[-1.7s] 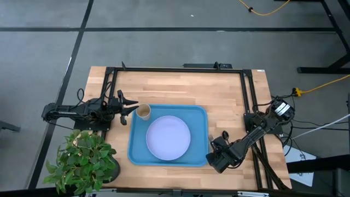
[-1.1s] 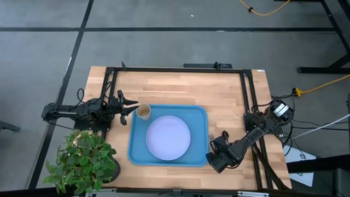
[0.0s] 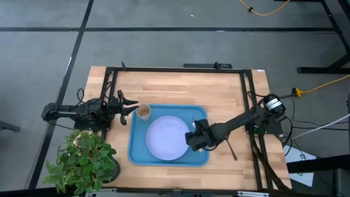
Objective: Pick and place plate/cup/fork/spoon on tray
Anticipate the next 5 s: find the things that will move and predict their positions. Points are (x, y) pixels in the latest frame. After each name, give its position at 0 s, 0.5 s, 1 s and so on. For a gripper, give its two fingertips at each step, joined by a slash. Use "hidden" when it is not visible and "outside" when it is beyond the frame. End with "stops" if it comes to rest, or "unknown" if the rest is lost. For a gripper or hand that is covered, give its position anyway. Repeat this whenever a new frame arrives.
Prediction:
robot's right gripper: (196, 136)/(198, 135) (199, 137)/(201, 137) (199, 136)/(201, 136) (199, 138)/(201, 137) (199, 139)/(202, 139) (199, 138)/(203, 138) (200, 136)/(204, 136) (210, 138)/(215, 137) (225, 144)/(229, 143) (228, 145)/(232, 144) (227, 146)/(231, 145)

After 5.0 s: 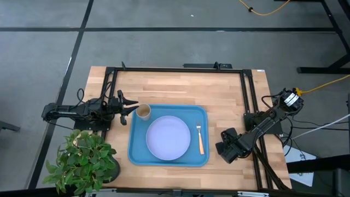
dark metal spoon: hidden hidden hidden hidden (224, 140) (212, 135) (196, 136) (196, 138) (195, 138) stops
robot's right gripper: (227, 146)/(231, 145) (227, 146)/(231, 145) (227, 145)/(230, 145) (228, 145)/(229, 144) (226, 143)/(226, 143) (210, 134)/(211, 134) (195, 136)/(195, 136) (195, 138)/(195, 138) (194, 136)/(195, 136) (193, 136)/(195, 136) (193, 132)/(195, 131)

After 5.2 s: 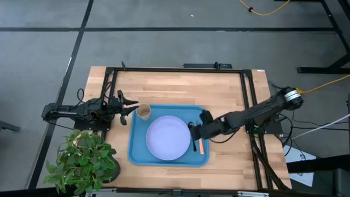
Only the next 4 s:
robot's right gripper: (194, 130)/(196, 129) (198, 124)/(199, 122) (201, 132)/(201, 130) (210, 124)/(210, 122) (219, 117)/(219, 115) (224, 115)/(223, 112) (220, 116)/(219, 114) stops

